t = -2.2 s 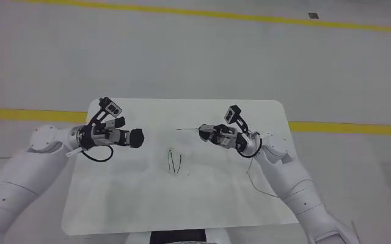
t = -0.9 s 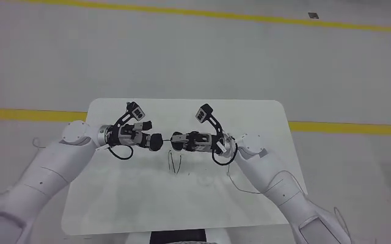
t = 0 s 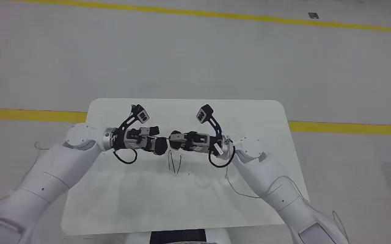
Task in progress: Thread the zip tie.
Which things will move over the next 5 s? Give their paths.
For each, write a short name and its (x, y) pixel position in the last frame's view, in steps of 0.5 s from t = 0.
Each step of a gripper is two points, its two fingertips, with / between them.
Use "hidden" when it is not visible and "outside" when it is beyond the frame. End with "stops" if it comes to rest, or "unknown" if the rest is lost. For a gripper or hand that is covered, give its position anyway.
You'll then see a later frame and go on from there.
left gripper: (159, 130)/(167, 146) (155, 129)/(164, 145) (154, 130)/(164, 146) (156, 131)/(165, 146) (156, 132)/(165, 147) (156, 132)/(165, 147) (159, 136)/(165, 145) (161, 138)/(165, 144) stops

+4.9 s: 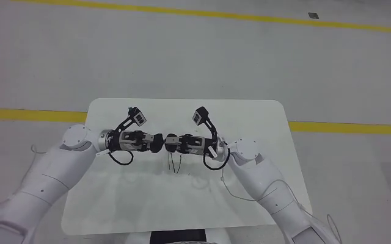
black zip tie: (152, 142) (151, 141) (150, 141) (149, 139) (141, 126) (133, 122) (129, 120) stops
left gripper: (162, 140)/(163, 142) (161, 139)/(162, 142) (161, 140)/(162, 142) (159, 137)/(161, 140) (150, 122)/(152, 124) (141, 117)/(143, 119) (137, 115)/(140, 117) stops
right gripper: (164, 141)/(164, 143) (164, 140)/(164, 143) (171, 132)/(170, 142) (185, 125)/(180, 141) (185, 125)/(180, 141) (185, 125)/(180, 141) (176, 135)/(176, 146) (153, 160)/(166, 158) (152, 164)/(166, 160) (148, 167)/(163, 160) (151, 166)/(165, 160)

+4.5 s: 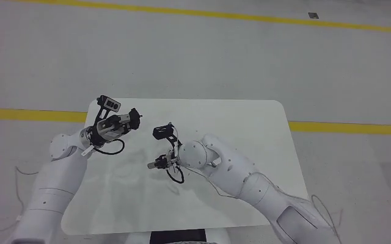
black zip tie: (172, 162) hidden hidden hidden hidden hidden hidden hidden hidden (166, 151) (171, 134)
right gripper: (148, 167)/(163, 160) (151, 166)/(165, 160) (154, 165)/(166, 160) (158, 165)/(167, 160) (165, 164)/(172, 161) (169, 163)/(173, 162) (169, 162)/(170, 162) (168, 158)/(169, 158) (167, 154)/(168, 155) (166, 149)/(166, 151) (171, 133)/(172, 134)

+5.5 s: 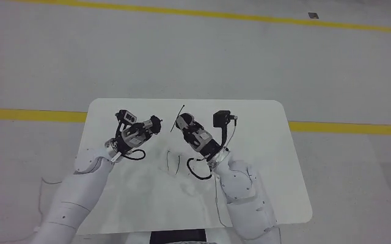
black zip tie: (151, 126) (158, 127) (162, 129) (163, 130) stops
black zip tie: (177, 118) (177, 115) (179, 113) (181, 112) (183, 111) (184, 110) (183, 111) (179, 114) (178, 116) stops
left gripper: (158, 120)/(161, 122) (165, 120)/(167, 123) (169, 121)/(171, 124) (170, 123)/(172, 125) stops
right gripper: (177, 118)/(179, 117) (178, 115)/(179, 114) (179, 113)/(180, 112) (181, 112)/(183, 111) (183, 111)/(185, 110) (184, 110)/(186, 110) (183, 111)/(185, 110) (179, 114)/(180, 113) (177, 116)/(179, 115) stops

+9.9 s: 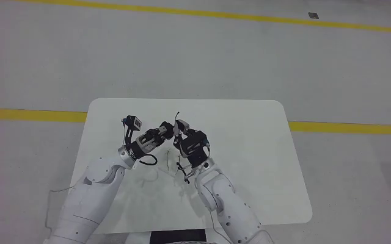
black zip tie: (164, 132) (164, 132) (164, 132) (164, 132) (160, 130) (143, 121) (139, 120) (142, 122) stops
black zip tie: (175, 120) (175, 121) (175, 122) (175, 124) (171, 121) (153, 109) (149, 109) (151, 111) (153, 114) stops
left gripper: (170, 125)/(173, 127) (170, 125)/(173, 127) (170, 125)/(173, 127) (170, 125)/(173, 127) (166, 123)/(169, 125) (149, 113)/(152, 115) (147, 113)/(148, 115) (149, 116)/(151, 117) (152, 119)/(153, 120) stops
right gripper: (175, 121)/(177, 120) (175, 122)/(177, 121) (175, 122)/(177, 122) (169, 125)/(188, 116) (162, 126)/(201, 108) (170, 123)/(204, 104) (166, 128)/(197, 107) (162, 132)/(192, 111) (157, 137)/(186, 115) (155, 134)/(175, 118) (154, 132)/(166, 122)

